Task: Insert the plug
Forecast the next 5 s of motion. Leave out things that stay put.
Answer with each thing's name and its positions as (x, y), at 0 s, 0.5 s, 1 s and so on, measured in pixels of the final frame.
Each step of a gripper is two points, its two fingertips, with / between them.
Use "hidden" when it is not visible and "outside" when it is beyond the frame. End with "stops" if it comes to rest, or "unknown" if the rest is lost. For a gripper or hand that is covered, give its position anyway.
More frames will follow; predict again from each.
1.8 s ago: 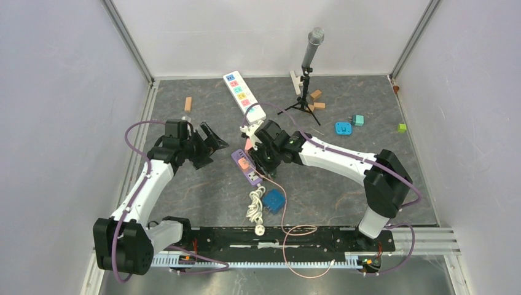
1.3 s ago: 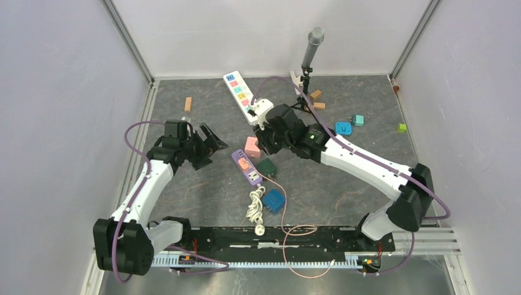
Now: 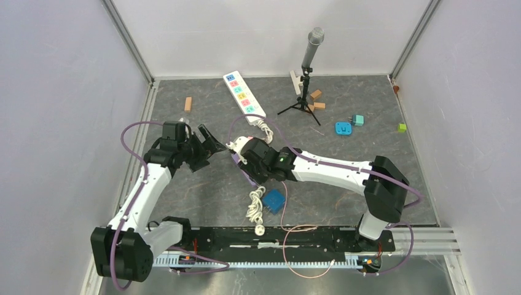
robot's left gripper: (209, 161)/(224, 148) (207, 161)/(222, 148) (206, 163)/(222, 150) (206, 163)/(222, 150) (205, 166)/(221, 153) (205, 165)/(221, 152) (208, 161)/(224, 148) (223, 168)/(233, 158) (231, 175)/(240, 165) (235, 171)/(239, 167) (236, 170)/(240, 167)
robot's right gripper: (253, 176)/(257, 172) (253, 174)/(257, 170) (250, 174)/(254, 170) (251, 174)/(255, 171) (249, 176)/(254, 172) (245, 174)/(249, 170) (249, 191)/(263, 173) (235, 176)/(250, 158) (253, 167)/(269, 155) (253, 167)/(266, 160) (252, 174)/(265, 166)

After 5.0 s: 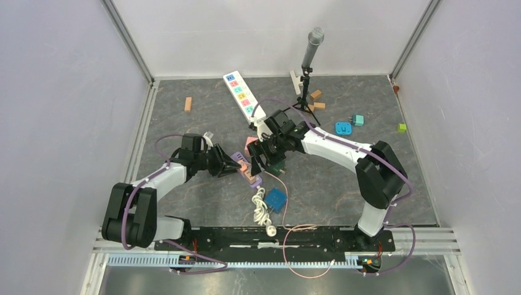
purple power strip: (247, 171) (248, 169) (237, 162) (226, 156) stops
pink charger plug with cable: (244, 167) (245, 167) (232, 159) (223, 152) (221, 150) stops
pink cube adapter: (253, 147) (253, 147) (255, 148) (259, 149) (263, 149) stops
robot's left gripper: (236, 171)/(240, 167) (228, 174)/(240, 164) (213, 155)/(230, 146) (204, 155)/(223, 147) (213, 151)/(229, 142) (247, 139)/(267, 135) (252, 145)/(274, 139) (255, 155)/(275, 148) (249, 135)/(268, 125) (231, 129)/(248, 116) (229, 132)/(246, 120)
robot's right gripper: (252, 174)/(265, 166) (254, 191)/(266, 182) (242, 180)/(247, 176) (237, 169)/(251, 160) (269, 155)/(285, 147) (307, 151)/(326, 148) (318, 163)/(338, 166) (317, 163)/(337, 166) (302, 160)/(320, 157) (253, 147)/(270, 137) (259, 152)/(272, 143)

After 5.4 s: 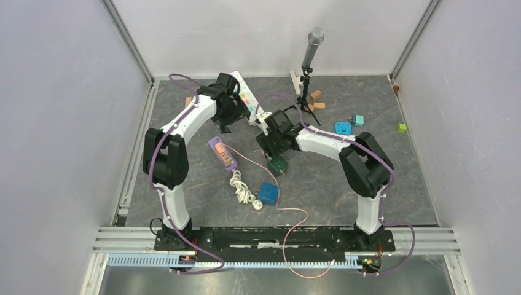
white power strip with coloured sockets: (244, 97) (244, 97) (245, 100) (246, 110) (248, 126) (249, 137) stops
pink cube adapter: (269, 150) (315, 149) stops
dark green cube adapter: (278, 165) (282, 169) (282, 169) (282, 169) (282, 169) (282, 169) (282, 169) (282, 169) (282, 162) (281, 146) (281, 130)
robot's left gripper: (232, 131)/(248, 120) (255, 138)/(271, 129) (262, 132)/(268, 129) (255, 153)/(261, 151) (250, 169)/(256, 167) (249, 183)/(255, 182) (248, 160)/(271, 157) (270, 166)/(292, 166) (278, 175)/(294, 174) (281, 167)/(296, 167) (285, 117)/(301, 119)
robot's right gripper: (268, 155)/(280, 148) (307, 153)/(322, 147) (307, 154)/(327, 147) (307, 154)/(327, 147) (306, 155)/(326, 148) (304, 160)/(323, 152) (304, 164)/(324, 156) (314, 165)/(334, 160) (316, 163)/(337, 159) (314, 156)/(335, 152) (310, 115)/(332, 110)

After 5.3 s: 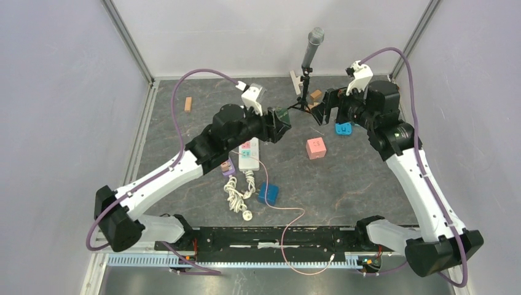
dark green cube adapter: (280, 120) (282, 128) (284, 139) (282, 149) (282, 149) (280, 148) (281, 144) (285, 143) (291, 148) (283, 147) (279, 146)
robot's left gripper: (276, 118)/(290, 124) (283, 125)/(293, 138) (293, 133)/(299, 149) (284, 145)/(289, 162) (283, 143)/(287, 161) (277, 141)/(283, 158) (273, 135)/(283, 157) (267, 134)/(280, 155) (247, 130)/(265, 136) (247, 132)/(263, 131) (261, 135)/(268, 126)
robot's right gripper: (313, 108)/(335, 102) (308, 111)/(328, 103) (305, 112)/(324, 104) (297, 114)/(314, 109) (288, 132)/(302, 125) (270, 148)/(283, 140) (271, 149)/(280, 143) (281, 144)/(288, 131) (290, 157)/(293, 140) (285, 155)/(287, 137) (281, 156)/(282, 138)

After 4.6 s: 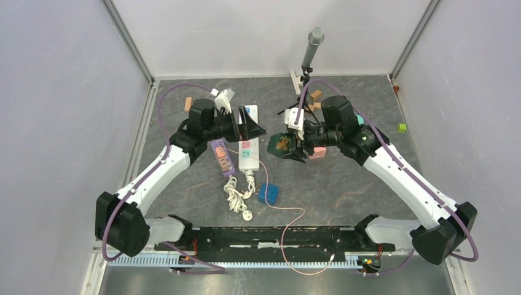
robot's left gripper: (250, 133)/(265, 131) (264, 139)/(271, 128) (273, 150)/(281, 141) (272, 152)/(282, 143) (267, 156)/(282, 148) (271, 156)/(285, 150) (274, 156)/(283, 152) (273, 147)/(283, 141) (274, 146)/(283, 141) (275, 146)/(283, 140) (273, 144)/(283, 136)

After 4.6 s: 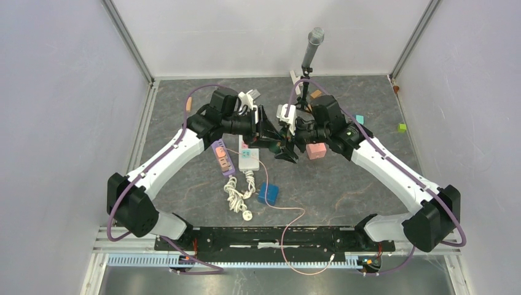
dark green cube adapter: (278, 143) (280, 142) (295, 135) (299, 136) (294, 141) (290, 146) (288, 151) stops
robot's left gripper: (275, 145)/(283, 140) (269, 142)/(282, 133) (254, 132)/(267, 126) (252, 143)/(265, 133) (234, 127)/(249, 121) (269, 142)/(278, 130) (283, 157)/(294, 147) (284, 159)/(293, 151) (283, 160)/(293, 153) stops
robot's right gripper: (274, 155)/(278, 134) (274, 152)/(278, 135) (287, 142)/(296, 126) (290, 148)/(294, 134) (291, 148)/(294, 134) (284, 158)/(286, 142) (284, 164)/(286, 148) (282, 161)/(285, 145) (280, 162)/(284, 139) (281, 158)/(288, 137) (280, 164)/(284, 145)

